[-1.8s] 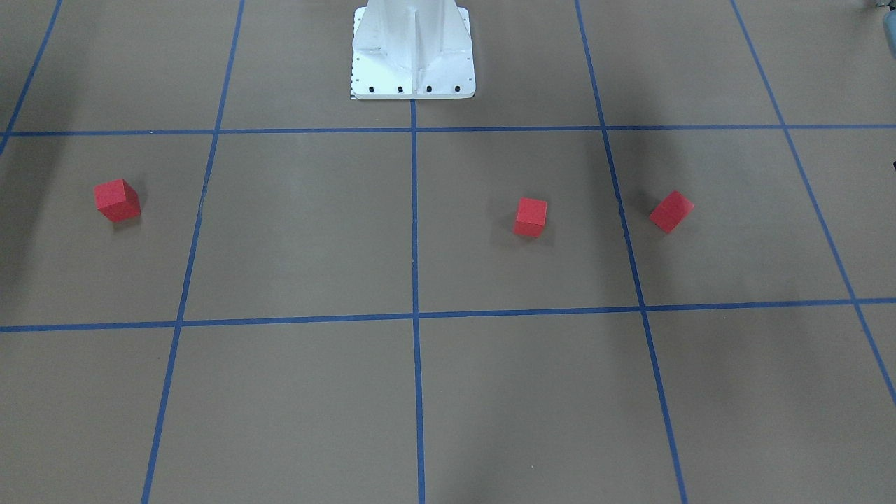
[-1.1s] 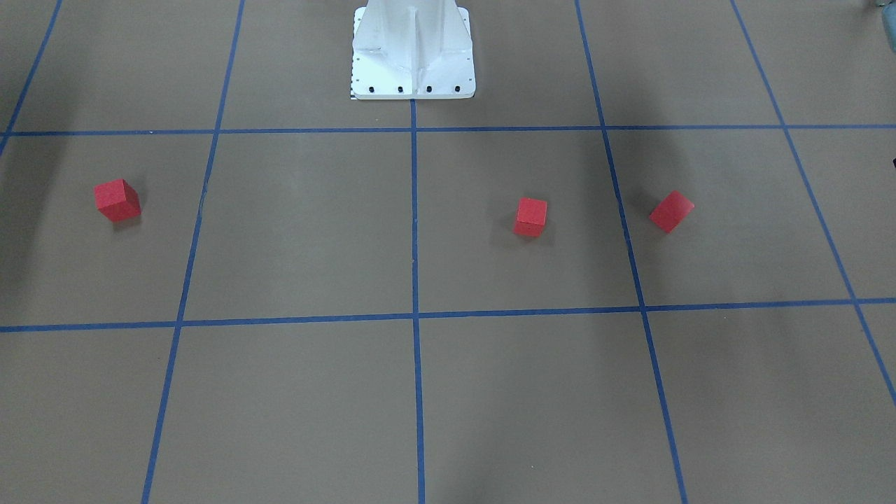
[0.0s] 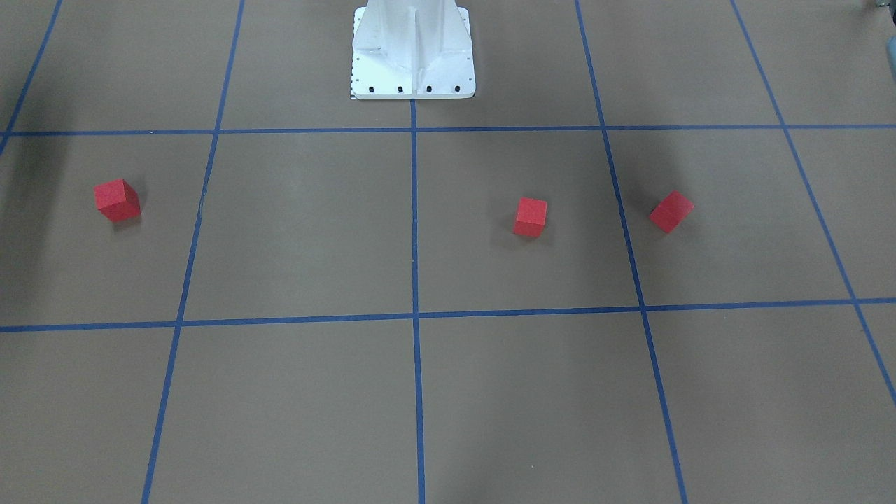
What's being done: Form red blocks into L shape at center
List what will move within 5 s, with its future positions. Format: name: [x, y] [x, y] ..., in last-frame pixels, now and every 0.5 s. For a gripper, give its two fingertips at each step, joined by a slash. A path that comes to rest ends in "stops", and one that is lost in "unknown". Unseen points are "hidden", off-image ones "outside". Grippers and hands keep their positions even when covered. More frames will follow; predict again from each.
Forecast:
red block: [118, 200] [118, 200] [118, 200] [117, 202] [132, 205] [203, 214] [275, 224] [336, 222] [388, 211] [414, 209] [418, 209]
robot's left gripper: outside outside/[873, 224] outside/[869, 224] stops
robot's right gripper: outside outside [111, 198]/[57, 208] [136, 197]/[85, 206] [129, 200]/[95, 206] [150, 204]/[121, 211] [252, 228]/[220, 233] [378, 223]/[348, 223] [415, 211]/[387, 210] [431, 211]/[404, 210] [433, 211]/[406, 211]

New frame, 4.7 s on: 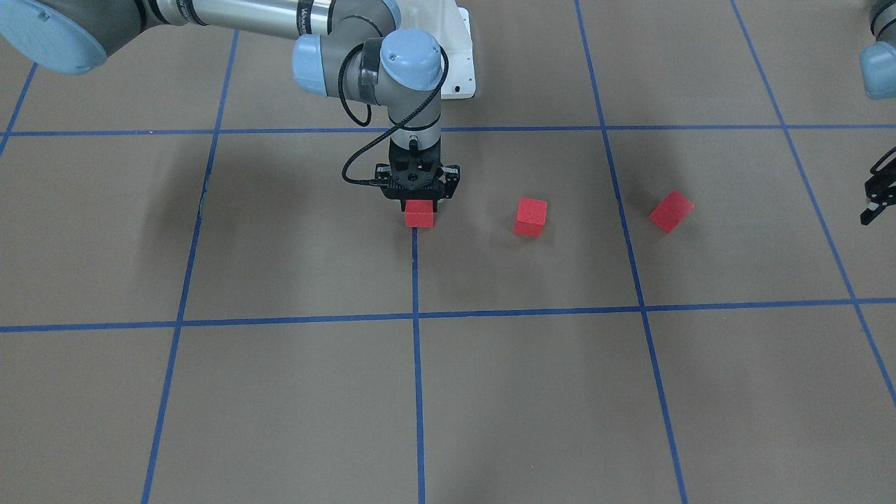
robot's left gripper: outside/[866, 224] outside/[866, 224] outside/[866, 224] outside/[864, 224] [823, 268]/[763, 240] [641, 231]/[593, 211] [565, 211]/[519, 199] [557, 212]/[511, 203] [555, 220]/[509, 208] [551, 224]/[507, 213] [548, 224]/[510, 215]
robot's right gripper: [433, 212]/[406, 211] [432, 211]/[405, 211] [434, 210]/[401, 209] [426, 205]/[375, 204] [285, 232]/[221, 234] [49, 257]/outside outside stops

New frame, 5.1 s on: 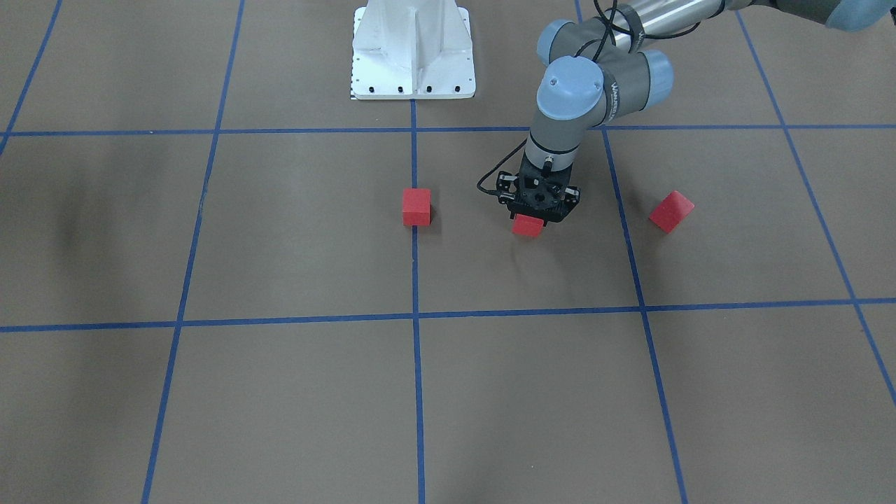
red block: [528, 218] [487, 221] [447, 224] [418, 226] stops
robot's left gripper: [545, 224]/[511, 216] [521, 221]/[494, 214] [462, 216]/[432, 213] [431, 229]/[401, 229] [426, 239]/[397, 237] [425, 236]/[397, 234] stops

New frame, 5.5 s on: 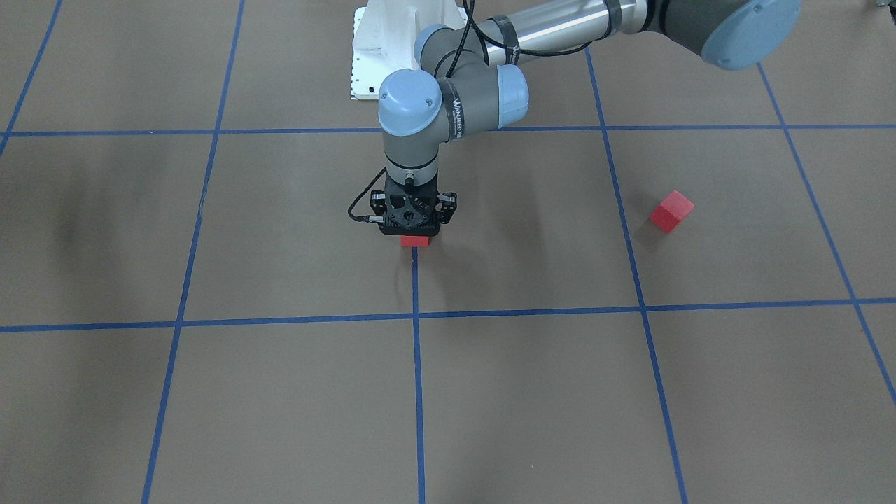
robot's left gripper: [429, 232]/[401, 231] [429, 232]/[401, 231] [429, 232]/[401, 231] [429, 233]/[401, 231] [431, 232]/[399, 231] [438, 230]/[390, 225] [524, 237]/[475, 224] [659, 246]/[613, 221] [717, 227]/[676, 199] [714, 221]/[673, 195] [704, 218]/[664, 192]

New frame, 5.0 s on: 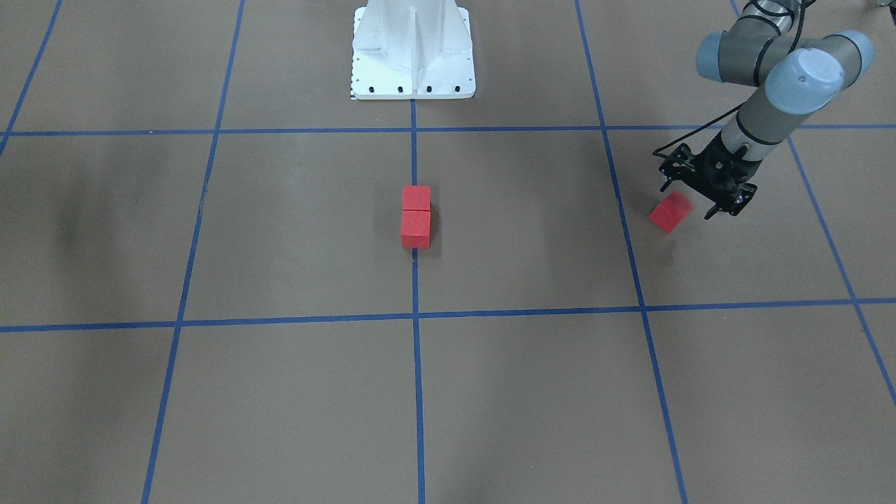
red block: [671, 211] [671, 211] [646, 223] [620, 235] [591, 243] [556, 234] [521, 226] [497, 230] [482, 233] [468, 234] [454, 235]
robot's left gripper: [704, 218]/[664, 192] [699, 218]/[662, 194] [682, 216]/[659, 201] [641, 231]/[619, 213] [611, 253]/[586, 233] [574, 247]/[551, 226] [534, 234]/[519, 210] [518, 239]/[513, 214] [467, 256]/[466, 230] [451, 248]/[453, 223] [454, 246]/[455, 221]

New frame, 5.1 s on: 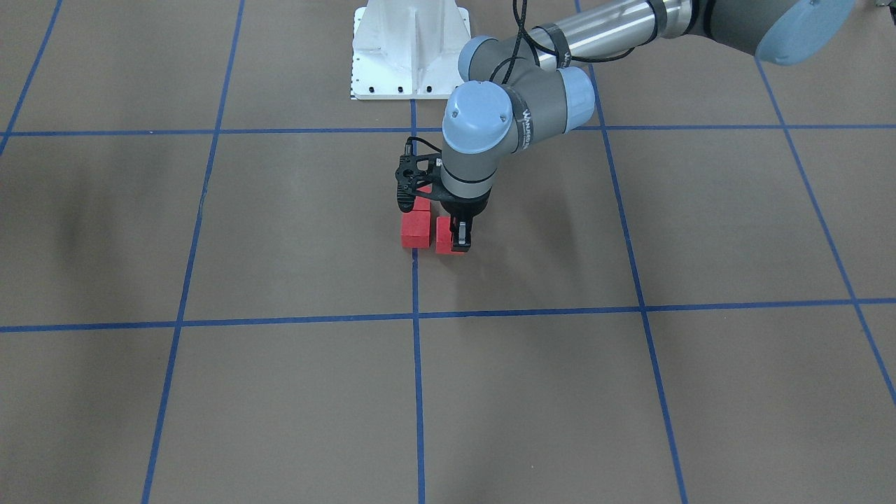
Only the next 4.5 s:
robot's left gripper: [456, 246]/[457, 222] [458, 244]/[458, 220] [456, 240]/[456, 215] [453, 236]/[453, 212] [452, 235]/[452, 211] [450, 234]/[450, 210] [449, 234]/[449, 210] [449, 234]/[449, 210] [449, 234]/[449, 209] [452, 241]/[450, 200]

